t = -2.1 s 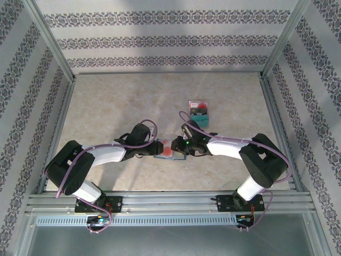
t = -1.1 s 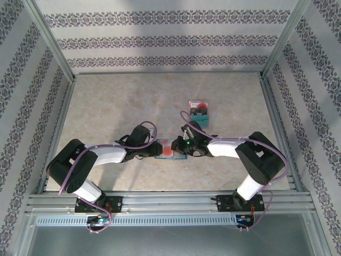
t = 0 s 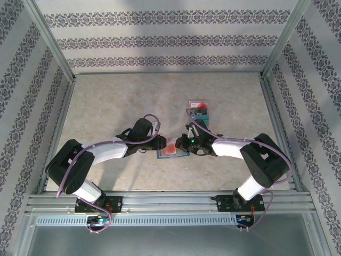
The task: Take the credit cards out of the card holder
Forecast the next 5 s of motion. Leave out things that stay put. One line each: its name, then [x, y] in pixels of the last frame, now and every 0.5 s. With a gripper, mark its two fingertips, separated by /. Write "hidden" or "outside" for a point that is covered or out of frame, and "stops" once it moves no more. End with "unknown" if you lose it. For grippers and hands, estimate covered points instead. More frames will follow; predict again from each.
red and white credit card: [170, 146] [171, 146] [171, 146] [173, 146] [173, 146] [173, 146] [175, 145] [177, 145] [180, 133] [186, 116] [190, 108]
robot's left gripper: [164, 144]/[166, 144] [167, 147]/[169, 147] [166, 147]/[168, 147] [166, 147]/[168, 147] [166, 147]/[167, 147] [166, 147]/[167, 147] [165, 147]/[166, 147] [162, 142]/[163, 142] [158, 140]/[165, 141] [148, 136]/[164, 138] [144, 134]/[160, 136]
robot's right gripper: [176, 146]/[176, 146] [175, 146]/[176, 146] [175, 146]/[176, 146] [177, 146]/[177, 146] [174, 145]/[176, 145] [175, 145]/[176, 145] [177, 145]/[177, 145] [179, 145]/[179, 145] [181, 135]/[181, 135] [188, 117]/[189, 116] [196, 106]/[196, 106]

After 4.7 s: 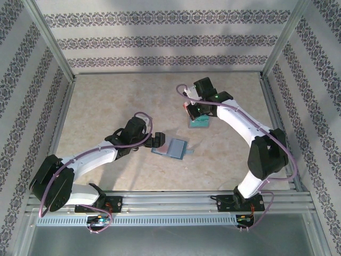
red and white credit card: [188, 109] [192, 107] [195, 105] [198, 104] stops
robot's left gripper: [146, 136]/[163, 138] [142, 134]/[159, 135] [139, 133]/[156, 133] [136, 132]/[153, 131] [135, 134]/[152, 132] [134, 134]/[151, 132] stops
robot's right gripper: [191, 111]/[191, 111] [197, 104]/[197, 103] [200, 103]/[200, 102] [201, 101]/[201, 100] [199, 103]/[199, 103] [199, 104]/[199, 104] [199, 104]/[199, 104] [200, 105]/[200, 105] [200, 106]/[200, 106] [199, 104]/[200, 100] [195, 95]/[207, 85]

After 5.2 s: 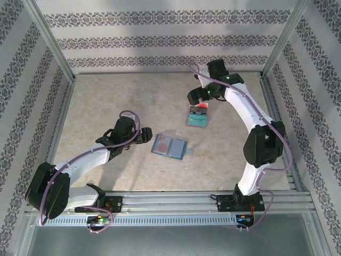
robot's left gripper: [135, 134]/[149, 132] [132, 135]/[146, 133] [125, 135]/[139, 131] [123, 137]/[138, 133] [123, 138]/[137, 134] [123, 136]/[137, 132] [135, 144]/[146, 143] [151, 143]/[159, 144] [159, 149]/[165, 150] [160, 143]/[164, 144] [161, 144]/[164, 145]
robot's right gripper: [192, 99]/[208, 93] [177, 128]/[193, 123] [160, 143]/[174, 140] [158, 145]/[172, 143] [163, 147]/[169, 145] [170, 150]/[178, 148] [181, 149]/[188, 148] [184, 145]/[193, 144] [184, 139]/[192, 139] [176, 142]/[181, 143] [173, 144]/[176, 145]

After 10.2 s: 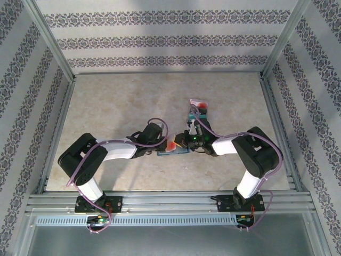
red and white credit card: [170, 143] [175, 144] [178, 141] [184, 127] [191, 110] [197, 103] [198, 103] stops
robot's left gripper: [163, 143]/[165, 143] [161, 141]/[163, 142] [156, 139]/[164, 140] [147, 134]/[164, 136] [136, 135]/[154, 136] [130, 131]/[148, 132] [125, 133]/[145, 133] stops
robot's right gripper: [173, 141]/[174, 141] [177, 142]/[178, 142] [181, 139]/[181, 139] [186, 125]/[186, 125] [193, 107]/[193, 106] [196, 103]/[196, 102] [198, 100]/[198, 100] stops

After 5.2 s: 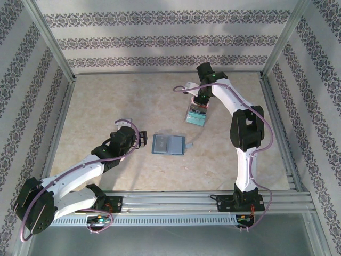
robot's left gripper: [123, 133]/[142, 133] [123, 134]/[143, 134] [124, 134]/[142, 132] [125, 134]/[143, 131] [124, 135]/[142, 132] [121, 137]/[138, 134] [114, 138]/[132, 133] stops
robot's right gripper: [199, 102]/[199, 100] [198, 101]/[199, 99] [188, 104]/[193, 100] [180, 123]/[198, 115] [186, 129]/[203, 122] [172, 141]/[188, 136] [158, 144]/[174, 138] [155, 143]/[169, 138] [157, 145]/[170, 140] [155, 146]/[169, 142] [160, 145]/[167, 143]

